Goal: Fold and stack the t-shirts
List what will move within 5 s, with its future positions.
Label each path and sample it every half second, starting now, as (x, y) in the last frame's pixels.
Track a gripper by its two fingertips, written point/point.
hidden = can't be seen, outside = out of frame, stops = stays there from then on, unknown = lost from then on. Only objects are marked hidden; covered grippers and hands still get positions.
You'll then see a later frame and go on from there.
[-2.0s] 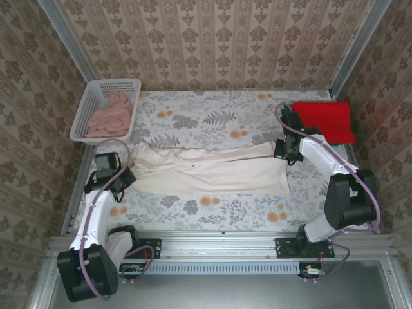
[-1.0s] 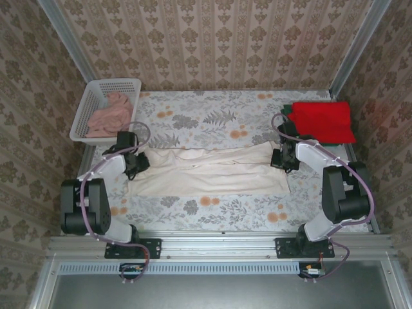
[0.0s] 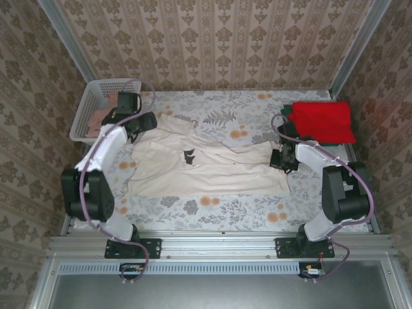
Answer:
robot's left gripper: (139, 125)/(152, 122) (149, 150)/(158, 149) (150, 140)/(156, 139) (150, 143)/(154, 142) (149, 137)/(149, 137) (122, 151)/(122, 151) (118, 166)/(118, 166) (131, 166)/(131, 166) (135, 152)/(135, 152) (123, 151)/(124, 151) (123, 168)/(123, 168)
robot's right gripper: (278, 166)/(278, 166) (278, 166)/(279, 166) (278, 165)/(279, 165) (278, 165)/(279, 165) (278, 165)/(279, 165) (288, 167)/(289, 167) (293, 174)/(293, 175) (287, 175)/(288, 175) (286, 167)/(287, 167) (289, 165)/(290, 165) (292, 174)/(292, 174)

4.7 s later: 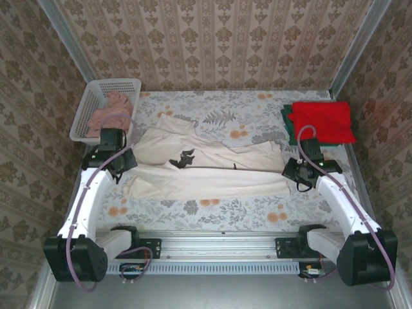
robot's left gripper: (125, 162)/(125, 162) (119, 170)/(120, 170) (124, 175)/(124, 175) (130, 172)/(130, 172) (119, 168)/(119, 168) (124, 176)/(124, 176) (131, 165)/(131, 165) (135, 159)/(136, 158) (136, 157)/(137, 157) (131, 155)/(144, 153) (157, 178)/(171, 177)
robot's right gripper: (290, 172)/(290, 172) (291, 176)/(292, 177) (287, 184)/(287, 184) (283, 174)/(283, 174) (290, 175)/(290, 175) (290, 184)/(290, 184) (287, 178)/(288, 179) (284, 173)/(285, 174) (283, 169)/(285, 169) (279, 161)/(293, 167) (263, 186)/(279, 192)

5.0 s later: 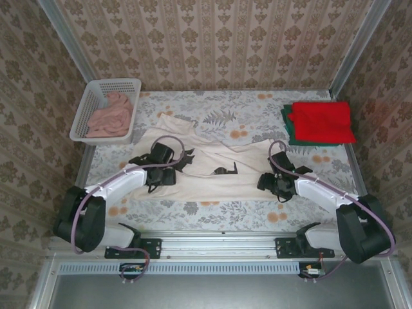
cream t-shirt: (202, 166) (202, 166) (202, 166) (202, 166) (202, 166) (204, 167) (207, 169) (208, 170) (209, 173) stops
robot's left gripper: (157, 179)/(170, 178) (140, 192)/(154, 189) (141, 145)/(158, 141) (152, 118)/(165, 116) (161, 118)/(163, 117) (161, 111)/(161, 111) (152, 109)/(153, 109) (139, 150)/(139, 150) (137, 169)/(137, 169) (136, 175)/(136, 175) (136, 178)/(136, 178)
robot's right gripper: (263, 185)/(279, 192) (269, 186)/(286, 194) (269, 146)/(287, 153) (267, 134)/(280, 137) (266, 138)/(276, 141) (271, 138)/(273, 139) (275, 131)/(275, 131) (278, 154)/(278, 154) (276, 161)/(276, 161) (277, 162)/(279, 162) (279, 166)/(282, 167)

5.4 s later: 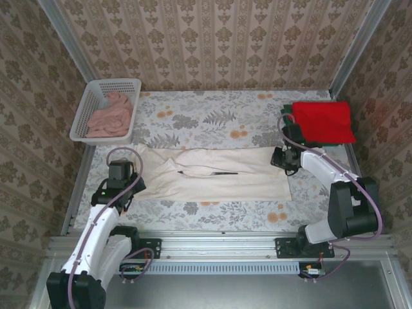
robot's left gripper: (134, 182)/(138, 180) (148, 164)/(163, 161) (167, 160)/(176, 161) (173, 162)/(173, 162) (168, 181)/(178, 181) (138, 178)/(152, 172) (143, 179)/(143, 179) (142, 178)/(147, 176) (166, 161)/(169, 160) (167, 181)/(168, 180) (162, 186)/(169, 183)
robot's right gripper: (275, 162)/(280, 164) (271, 167)/(277, 169) (270, 166)/(276, 169) (270, 166)/(276, 168) (270, 166)/(276, 168) (270, 167)/(276, 169) (270, 167)/(276, 170) (269, 165)/(275, 167) (261, 163)/(267, 164) stops

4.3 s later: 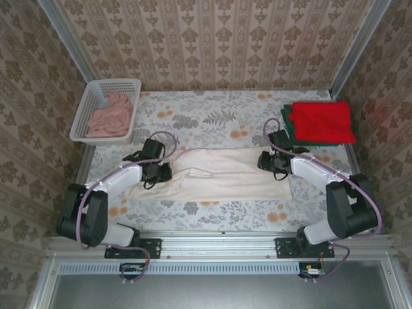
cream t-shirt: (209, 174) (209, 175) (209, 175) (209, 176) (209, 176) (209, 176) (209, 176) (210, 175) (213, 173) (218, 173) (218, 173)
robot's left gripper: (166, 176)/(169, 176) (165, 190)/(168, 189) (154, 178)/(159, 176) (145, 194)/(155, 189) (150, 170)/(161, 165) (148, 172)/(158, 167) (158, 180)/(170, 176) (161, 177)/(173, 173) (166, 158)/(178, 155) (192, 123)/(203, 121) (185, 122)/(198, 118)
robot's right gripper: (261, 164)/(267, 165) (261, 163)/(267, 165) (254, 160)/(260, 162) (255, 164)/(262, 165) (205, 155)/(211, 154) (200, 172)/(206, 170) (201, 172)/(212, 167) (213, 167)/(229, 161) (243, 173)/(264, 170) (237, 184)/(259, 182) (245, 177)/(267, 176)

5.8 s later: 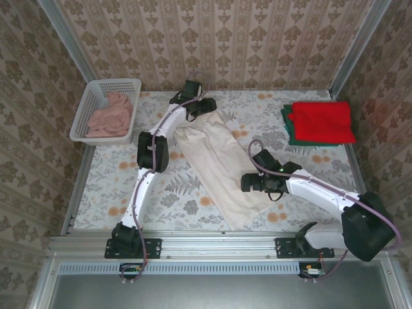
cream t-shirt: (225, 167) (226, 169) (222, 165) (224, 160) (230, 155) (230, 156) (230, 156) (230, 156) (230, 155) (230, 153) (229, 151)
robot's left gripper: (203, 111)/(214, 108) (215, 117)/(231, 113) (170, 142)/(187, 134) (193, 125)/(200, 122) (209, 121)/(222, 117) (179, 147)/(195, 143) (192, 199)/(208, 202) (197, 205)/(210, 207) (202, 204)/(213, 206) (214, 210)/(224, 212) (216, 212)/(216, 213)
robot's right gripper: (246, 185)/(269, 186) (249, 184)/(272, 185) (234, 192)/(257, 191) (250, 188)/(274, 192) (253, 204)/(273, 206) (246, 205)/(259, 206) (256, 207)/(270, 209) (261, 208)/(269, 209) (256, 203)/(262, 204) stops

